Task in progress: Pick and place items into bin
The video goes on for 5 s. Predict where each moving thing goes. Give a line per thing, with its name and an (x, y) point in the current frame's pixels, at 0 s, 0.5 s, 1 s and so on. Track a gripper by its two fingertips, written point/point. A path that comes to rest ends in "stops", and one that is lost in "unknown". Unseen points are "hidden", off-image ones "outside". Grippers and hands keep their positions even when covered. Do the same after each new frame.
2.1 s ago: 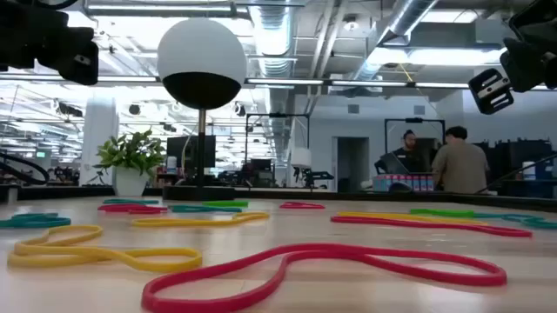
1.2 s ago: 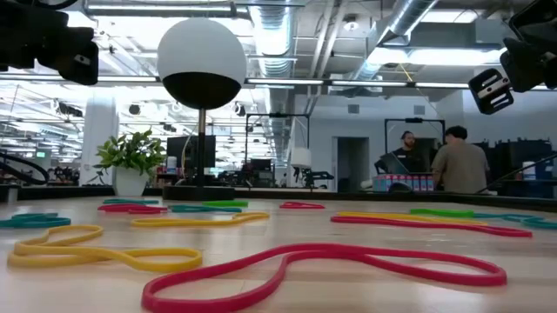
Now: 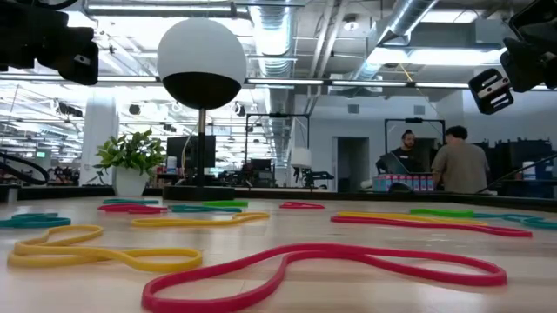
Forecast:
robot's left gripper: (88, 35)/(65, 24) (88, 35)/(65, 24) (88, 35)/(65, 24) (88, 35)/(65, 24) (88, 35)/(65, 24) (88, 33)/(65, 23) (89, 17)/(67, 8) (90, 4)/outside (118, 10)/outside (115, 12)/outside (111, 6)/outside
robot's right gripper: (527, 33)/(513, 41) (527, 33)/(513, 41) (527, 33)/(513, 41) (527, 33)/(513, 41) (527, 33)/(514, 41) (527, 33)/(513, 41) (527, 33)/(513, 41) (527, 33)/(513, 41) (498, 11)/(489, 20) (454, 37)/(449, 45) (428, 47)/(424, 54)

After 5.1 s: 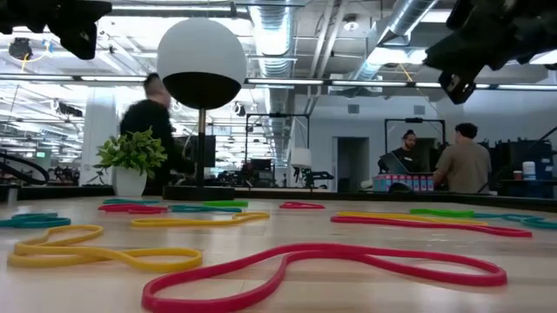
teal rubber band: (520, 220) (520, 220) (520, 220) (520, 220) (520, 220) (528, 186) (534, 161) hidden hidden hidden hidden
robot's left gripper: (110, 6)/outside outside (133, 18)/(123, 11) (134, 23)/(124, 17) (134, 24)/(124, 17) (133, 26)/(123, 19) (132, 28)/(122, 22) (132, 28)/(121, 25) (133, 27)/(121, 27) (137, 14)/(125, 16) (139, 7)/(127, 10)
robot's right gripper: (424, 58)/(420, 64) (463, 122)/(462, 128) (516, 206)/(516, 207) (525, 224)/(525, 224) (525, 222)/(524, 223) (535, 188)/(535, 188) outside outside outside outside (526, 80)/(527, 91)

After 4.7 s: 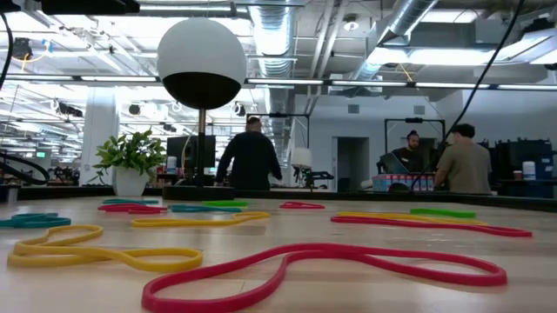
teal rubber band: (205, 209) (205, 209) (205, 209) (205, 209) (205, 209) (210, 202) (281, 157) (484, 74) hidden hidden hidden
robot's right gripper: outside (348, 96)/(352, 101) (203, 152)/(208, 155) (203, 187)/(208, 188) (213, 205)/(217, 205) (217, 219)/(217, 219) (292, 102)/(292, 102) outside outside outside outside

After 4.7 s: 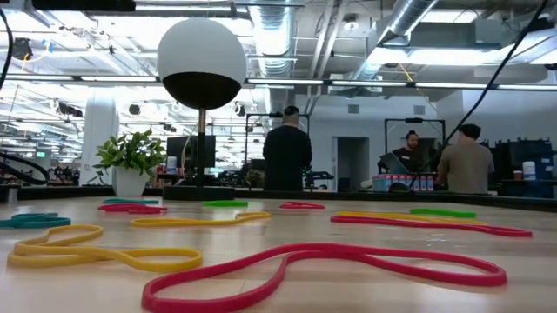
robot's left gripper: (134, 6)/(121, 6) (134, 6)/(121, 6) (134, 6)/(121, 6) (134, 6)/(121, 6) outside outside (151, 12)/(148, 6) (139, 111)/(141, 110) (130, 164)/(133, 166) (136, 201)/(139, 205) (138, 195)/(142, 199)
robot's right gripper: outside outside outside outside outside (398, 69)/(398, 74) (369, 22)/(370, 26) outside (362, 51)/(360, 59) stops

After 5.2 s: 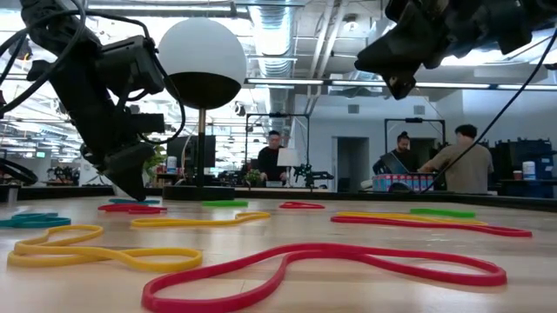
teal rubber band: (134, 202) (134, 202) (180, 181) (225, 160) (230, 160) (233, 159) (236, 156) (238, 157) (254, 160) (295, 142) (334, 116)
robot's left gripper: (138, 195)/(143, 199) (136, 204)/(141, 209) (177, 193)/(177, 193) (245, 115)/(245, 115) (242, 112)/(242, 112) (244, 108)/(244, 108) (251, 98)/(251, 98) (251, 99)/(251, 99) (242, 113)/(242, 112) (228, 164)/(232, 164) (200, 145)/(204, 145)
robot's right gripper: (356, 57)/(354, 63) (352, 58)/(350, 64) (329, 87)/(328, 91) (279, 111)/(280, 115) (250, 108)/(254, 112) (250, 106)/(253, 109) (250, 107)/(253, 109) (251, 107)/(252, 108) (251, 108)/(251, 108) (264, 134)/(264, 134) (400, 33)/(400, 33)

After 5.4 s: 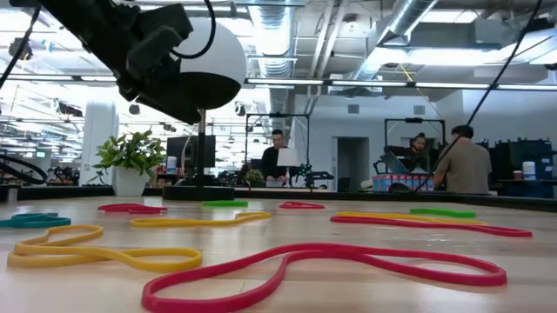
teal rubber band: (33, 221) (33, 221) (33, 221) (33, 221) (33, 221) (33, 221) (54, 209) (155, 151) (217, 116) (219, 129) (215, 133)
robot's left gripper: (195, 122)/(199, 122) (195, 119)/(198, 120) (194, 121)/(196, 124) (185, 143)/(184, 146) (97, 137)/(83, 130) (61, 207)/(39, 208) (53, 227)/(43, 229) (181, 106)/(181, 106) (225, 84)/(225, 84) (222, 90)/(222, 90) (214, 99)/(212, 101)
robot's right gripper: outside outside outside outside outside (319, 113)/(324, 116) (300, 97)/(306, 103) (245, 44)/(254, 55) (204, 82)/(222, 97) (207, 113)/(211, 115) (205, 100)/(205, 100)

